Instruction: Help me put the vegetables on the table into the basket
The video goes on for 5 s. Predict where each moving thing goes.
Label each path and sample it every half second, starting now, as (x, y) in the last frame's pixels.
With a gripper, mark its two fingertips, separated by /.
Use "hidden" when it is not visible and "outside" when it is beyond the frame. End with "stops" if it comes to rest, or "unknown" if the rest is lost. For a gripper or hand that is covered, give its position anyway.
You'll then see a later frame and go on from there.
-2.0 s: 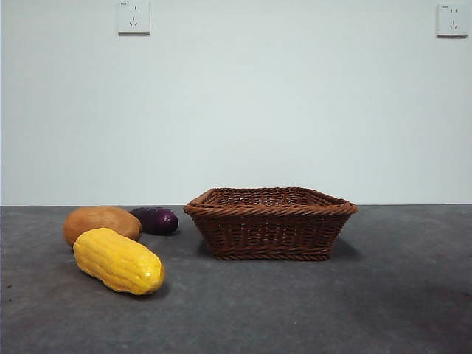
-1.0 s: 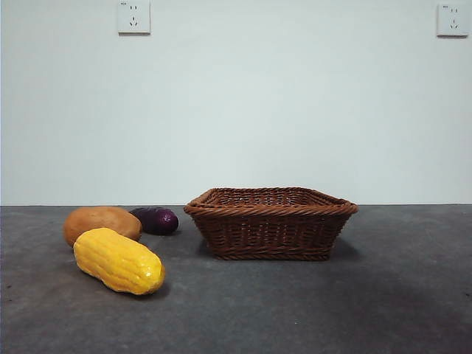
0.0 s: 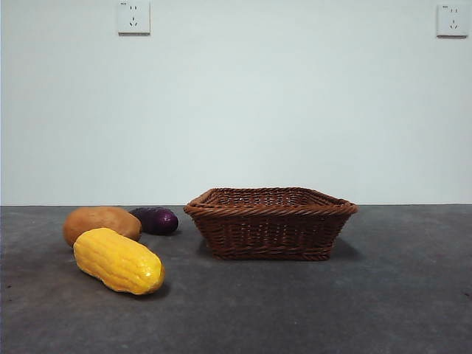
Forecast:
brown wicker basket: (271, 222) (271, 222) (271, 222) (271, 222) (271, 222) (284, 215) (338, 36) (347, 13) (345, 10) (342, 6) (352, 15)
yellow corn cob: (119, 261) (119, 261) (119, 261) (119, 261) (119, 261) (119, 261) (119, 261) (119, 261) (119, 261) (116, 263) (122, 229)
left gripper: outside outside outside outside outside (0, 53)/(21, 19) (2, 134)/(64, 94) (59, 250)/(146, 213) (48, 268)/(144, 238) (78, 266)/(133, 245) (102, 221)/(143, 211)
right gripper: outside outside (393, 4)/(451, 49) (302, 134)/(353, 155) (302, 206)/(347, 220) (312, 196)/(321, 195) (355, 14)/(364, 13) outside outside outside outside

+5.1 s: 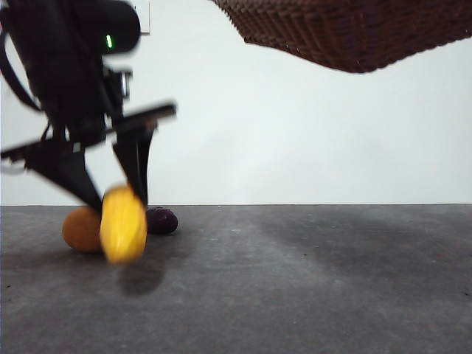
brown wicker basket: (354, 16) (360, 155) (308, 176) (311, 189) (310, 183) (324, 137) (329, 60) (340, 43) (362, 54) (368, 60) (355, 157)
yellow corn cob: (123, 224) (99, 43) (284, 87) (331, 149) (326, 162) (333, 120) (339, 60) hidden hidden hidden (371, 137)
brown potato: (102, 229) (102, 229) (102, 229) (102, 229) (102, 229) (102, 229) (102, 229) (102, 230) (103, 230) (93, 145) (98, 31)
left gripper: (104, 215)/(145, 206) (72, 34)/(125, 18) (254, 96)/(289, 57) (296, 160)/(328, 119) (260, 159)/(312, 102) (136, 100)/(184, 69) (64, 146)/(85, 154) (97, 209)/(104, 216) (109, 237)/(116, 247) (106, 155)/(116, 161) (108, 41)/(129, 49)
right gripper: outside (376, 129)/(385, 129) (324, 143)/(333, 142) (337, 134)/(347, 133) (328, 139)/(338, 138) (342, 101)/(352, 100) (348, 38)/(358, 38) outside (392, 18)/(400, 18) (391, 25)/(400, 25) (376, 118)/(385, 118)

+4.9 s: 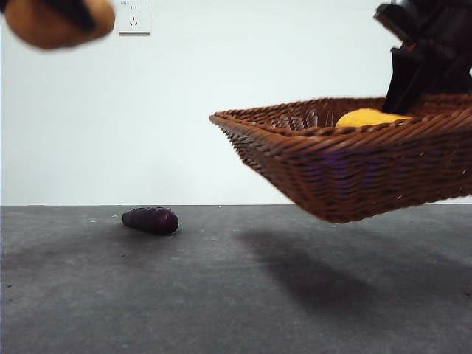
brown wicker basket: (363, 153) (324, 171) (324, 174) (323, 173) (353, 122) (373, 99) (375, 99) (367, 92) (376, 113) (361, 169) (289, 193)
yellow corn cob: (380, 134) (338, 150) hidden (347, 155) (372, 107) (391, 83) (394, 83) (385, 75) (400, 95) (384, 152) (299, 168)
brown potato: (60, 18) (242, 83) (281, 130) (289, 140) (324, 102) (347, 83) (351, 84) (347, 74) (354, 97) (334, 152) (226, 171)
purple eggplant: (150, 221) (150, 221) (150, 221) (150, 221) (150, 221) (150, 221) (150, 221) (150, 222) (152, 141) (111, 58) (149, 30)
left gripper: (74, 24)/(92, 31) (241, 108)/(270, 119) (283, 146)/(308, 154) (261, 107)/(301, 96) (166, 119)/(211, 107) (129, 175)/(175, 164) (128, 218)/(170, 207) (136, 230)/(163, 217) (138, 140)/(162, 145) (92, 65)/(127, 65) outside
right gripper: (383, 116)/(392, 115) (345, 128)/(355, 127) (347, 132)/(356, 131) (345, 131)/(355, 130) (381, 90)/(389, 89) (400, 70)/(408, 69) (399, 69)/(407, 69) (395, 62)/(403, 61) (401, 80)/(409, 80) (384, 135)/(393, 134) (309, 155)/(319, 153)

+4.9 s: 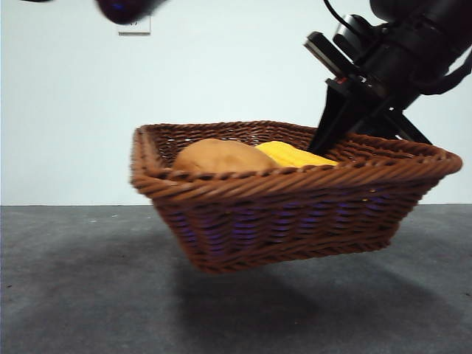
brown wicker basket: (291, 192) (282, 196) (288, 208) (303, 135) (400, 133) (401, 191) (402, 232) stops
yellow corn cob: (301, 168) (294, 170) (297, 178) (306, 116) (414, 115) (414, 176) (414, 220) stops
brown potato: (228, 170) (219, 175) (224, 191) (245, 112) (368, 118) (372, 176) (375, 218) stops
purple eggplant: (134, 1) (208, 139) (220, 176) hidden hidden hidden hidden hidden hidden hidden hidden
left gripper: outside (193, 157)/(225, 146) (189, 176)/(240, 150) outside outside outside outside outside outside outside outside
right gripper: (310, 154)/(319, 153) (306, 157)/(316, 155) (308, 162)/(318, 160) (330, 101)/(339, 100) (434, 102)/(442, 102) (432, 167)/(441, 167) (433, 176)/(448, 180) (436, 72)/(468, 88) outside outside outside

